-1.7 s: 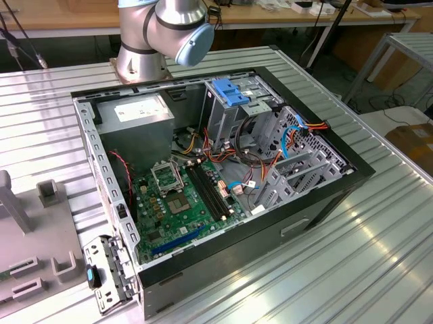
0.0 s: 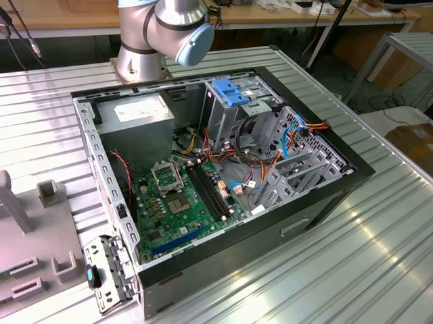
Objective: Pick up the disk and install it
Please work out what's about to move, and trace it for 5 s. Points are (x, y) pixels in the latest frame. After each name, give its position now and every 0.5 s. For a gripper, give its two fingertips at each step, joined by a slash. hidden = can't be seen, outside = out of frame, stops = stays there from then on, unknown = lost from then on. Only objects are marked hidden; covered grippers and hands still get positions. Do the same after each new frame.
hard disk in blue caddy: hidden hidden hidden hidden hidden hidden (5, 8) (12, 20) (32, 24) (55, 25) (86, 23)

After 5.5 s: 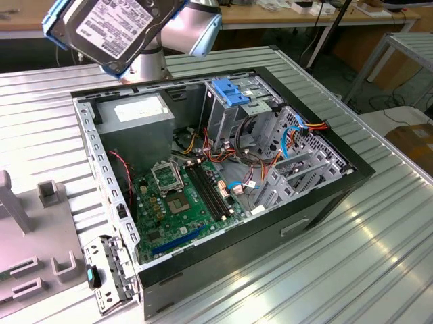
hard disk in blue caddy: (120, 22) (154, 21) (175, 19) (179, 19) (183, 19) (190, 22) (196, 26) (203, 30) (212, 33) (225, 35) (238, 38)

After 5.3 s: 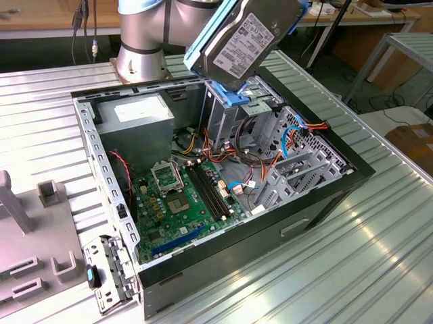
hard disk in blue caddy: (246, 39) (258, 42) (274, 43) (295, 43) (323, 50) (334, 58) (335, 71) (337, 80) (338, 87) (340, 93) (341, 99)
gripper: outside outside outside/(298, 2) outside (332, 2)/(348, 13) (338, 21)/(354, 33) (338, 33)/(354, 44) (342, 42)/(358, 54) (344, 53)/(360, 65) (346, 58)/(362, 70) (347, 62)/(363, 74)

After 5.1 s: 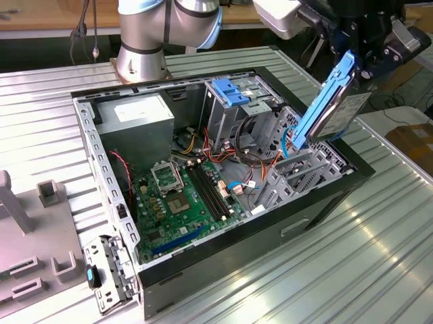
hard disk in blue caddy: (341, 101) (339, 108) (337, 112) (334, 116) (330, 120) (327, 125) (324, 128) (322, 130) (320, 133) (318, 136) (317, 139)
gripper: (347, 64)/(363, 77) (346, 73)/(361, 86) (345, 76)/(360, 88) (341, 80)/(356, 93) (338, 86)/(352, 98) (334, 92)/(348, 104) (330, 96)/(344, 108) (330, 96)/(343, 108) (326, 102)/(339, 115) (323, 106)/(336, 119) (320, 110)/(333, 123)

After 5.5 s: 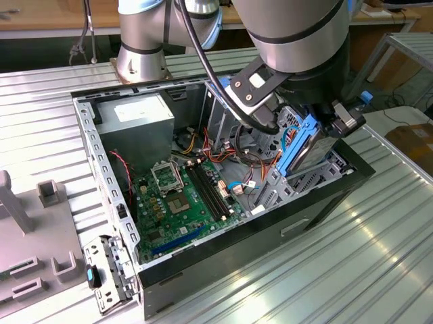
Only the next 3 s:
hard disk in blue caddy: (315, 142) (306, 156) (297, 170) (292, 179) stops
gripper: (318, 114)/(331, 126) (317, 116)/(329, 128) (315, 114)/(331, 130) (318, 118)/(327, 127) (315, 127)/(315, 127) (308, 132)/(308, 132) (298, 137)/(298, 138)

